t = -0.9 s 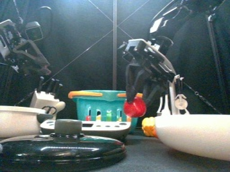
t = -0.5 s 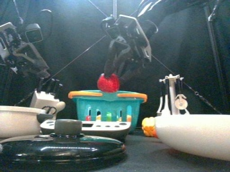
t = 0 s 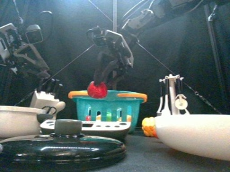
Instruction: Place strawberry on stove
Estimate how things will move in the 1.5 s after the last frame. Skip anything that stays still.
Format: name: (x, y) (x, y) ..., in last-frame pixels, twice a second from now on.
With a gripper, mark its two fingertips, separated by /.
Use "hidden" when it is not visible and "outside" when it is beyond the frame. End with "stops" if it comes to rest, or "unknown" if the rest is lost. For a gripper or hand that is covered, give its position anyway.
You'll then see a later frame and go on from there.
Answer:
red strawberry: (97, 90) (93, 102) (89, 108) (85, 111)
robot's right gripper: (97, 77)/(105, 85) (92, 87)/(98, 95) (94, 96)/(99, 101) (93, 97)/(98, 102)

